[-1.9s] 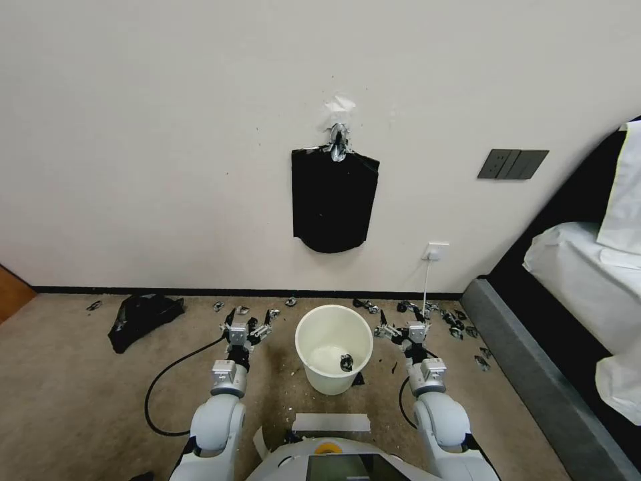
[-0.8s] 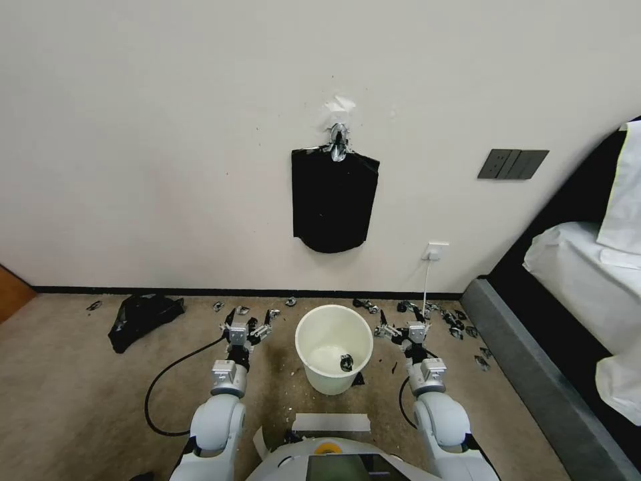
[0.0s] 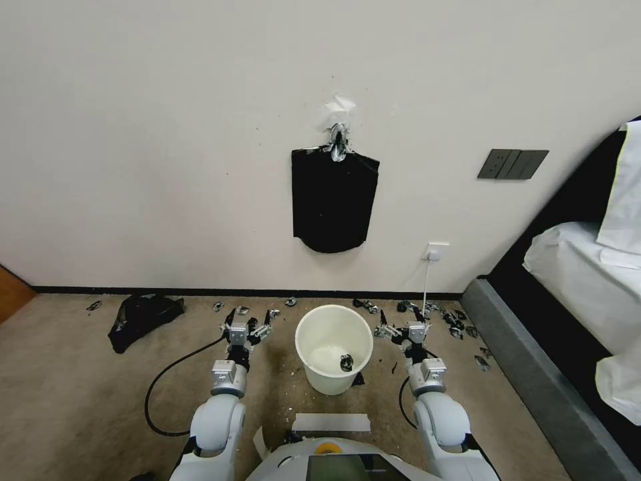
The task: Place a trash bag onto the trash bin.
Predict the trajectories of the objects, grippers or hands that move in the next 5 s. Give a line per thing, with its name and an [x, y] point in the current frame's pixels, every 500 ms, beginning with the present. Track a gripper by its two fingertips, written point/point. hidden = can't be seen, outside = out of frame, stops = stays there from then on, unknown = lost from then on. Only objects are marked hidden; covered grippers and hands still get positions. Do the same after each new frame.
robot's left gripper: [236, 310]/[268, 311] [225, 282]/[258, 278] [230, 283]/[261, 280] [229, 284]/[260, 280] [228, 285]/[259, 281] [223, 286]/[254, 281] stops
robot's right gripper: [413, 308]/[381, 310] [422, 288]/[387, 285] [417, 272]/[383, 269] [408, 247]/[376, 247] [396, 231]/[366, 231] [373, 208]/[352, 197] [350, 180]/[340, 156] [342, 164]/[336, 135] [338, 161]/[331, 132] [338, 150]/[332, 119] [338, 143]/[334, 123]

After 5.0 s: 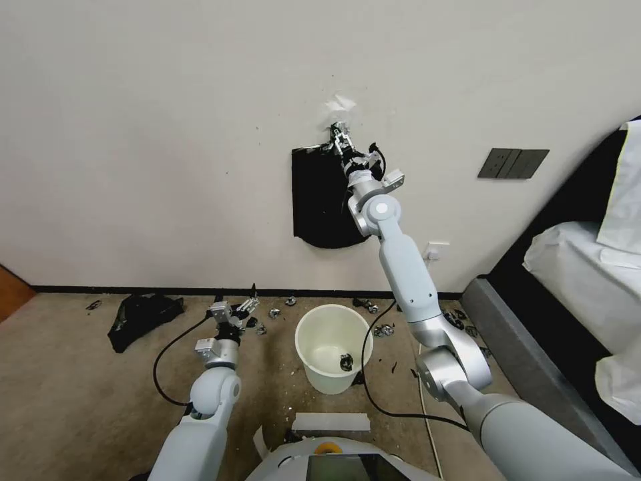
robot's right gripper: [338, 143]/[334, 123] [340, 142]/[338, 135] [339, 143]/[338, 139] [336, 144]/[334, 141] [338, 145]/[336, 143] [339, 146]/[337, 143] [341, 148]/[339, 146] [344, 154]/[342, 152] [343, 160]/[340, 159] [341, 172]/[338, 171] [340, 190]/[338, 189]

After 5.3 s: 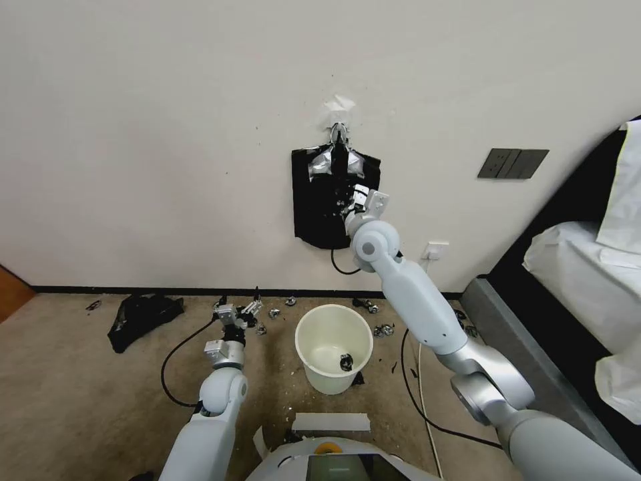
robot's left gripper: [227, 293]/[257, 288] [228, 292]/[258, 286] [229, 292]/[259, 287] [229, 293]/[259, 287] [229, 291]/[259, 286] [230, 291]/[260, 286] [233, 291]/[262, 286] [245, 276]/[275, 274] [283, 236]/[314, 246] [308, 215]/[335, 234] [319, 207]/[343, 231]
robot's right gripper: [341, 200]/[338, 199] [340, 219]/[338, 218] [340, 237]/[338, 236] [343, 249]/[340, 248] [345, 266]/[343, 265] [345, 279]/[342, 279] [345, 278]/[343, 278] [347, 253]/[344, 253] [345, 251]/[343, 250] [347, 251]/[344, 251] [356, 259]/[352, 258]

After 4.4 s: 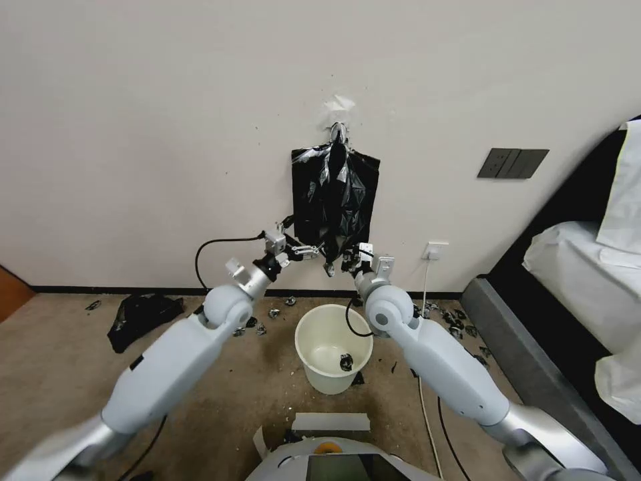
robot's left gripper: [304, 214]/[332, 232] [317, 209]/[342, 233] [317, 210]/[336, 238] [318, 210]/[334, 239] [319, 206]/[335, 235] [314, 213]/[329, 240] [316, 206]/[330, 232] [327, 203]/[338, 229] [328, 206]/[340, 231] [321, 208]/[332, 233] [310, 209]/[322, 233]
robot's right gripper: [346, 251]/[344, 250] [354, 258]/[350, 257] [365, 262]/[358, 261] [370, 265]/[356, 262] [372, 265]/[361, 263] [371, 266]/[361, 263] [373, 266]/[364, 263] [377, 266]/[368, 263] stops

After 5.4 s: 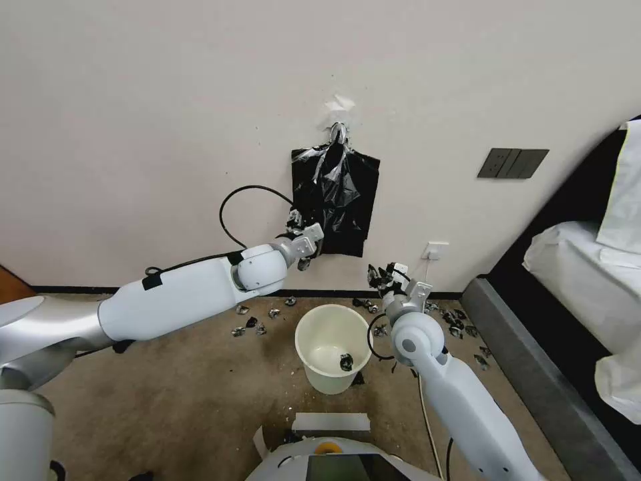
robot's left gripper: [304, 212]/[316, 235] [308, 209]/[319, 232] [305, 207]/[316, 231] [306, 210]/[313, 224] [308, 215]/[308, 215] [312, 212]/[312, 212] [317, 205]/[318, 205] [327, 205]/[328, 205] [326, 215]/[326, 215] [331, 214]/[331, 214] [335, 213]/[335, 213]
robot's right gripper: [379, 267]/[370, 264] [381, 268]/[372, 265] [381, 268]/[373, 265] [381, 268]/[374, 266] [381, 269]/[374, 266] [383, 267]/[376, 265] [387, 266]/[380, 264] [392, 261]/[384, 259] [411, 227]/[384, 232] [384, 205]/[354, 221] [371, 207]/[342, 222]

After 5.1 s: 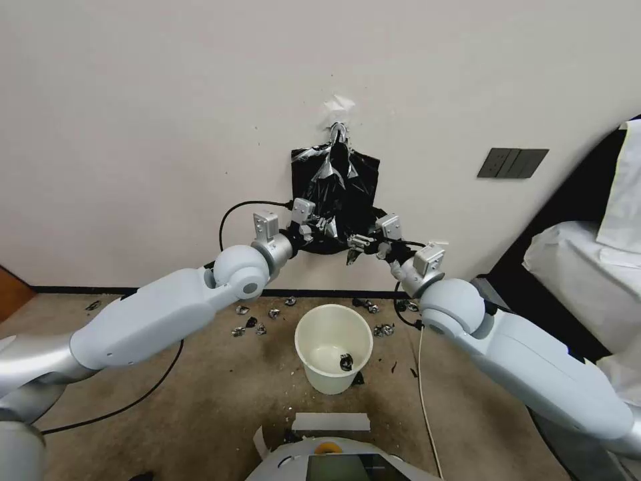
robot's left gripper: [335, 213]/[335, 213] [336, 214]/[337, 214] [338, 214]/[338, 214] [336, 213]/[336, 213] [336, 215]/[336, 215] [334, 216]/[334, 216] [332, 217]/[332, 217] [329, 217]/[329, 217] [325, 216]/[325, 217] [320, 215]/[321, 216] [319, 214]/[319, 214]
robot's right gripper: [369, 208]/[340, 223] [365, 209]/[337, 222] [368, 210]/[341, 220] [378, 209]/[352, 219] [377, 206]/[355, 215] [371, 204]/[353, 214] [367, 210]/[360, 214] [361, 212]/[359, 213] [356, 212]/[356, 212] [352, 205]/[352, 205] [353, 205]/[353, 205]

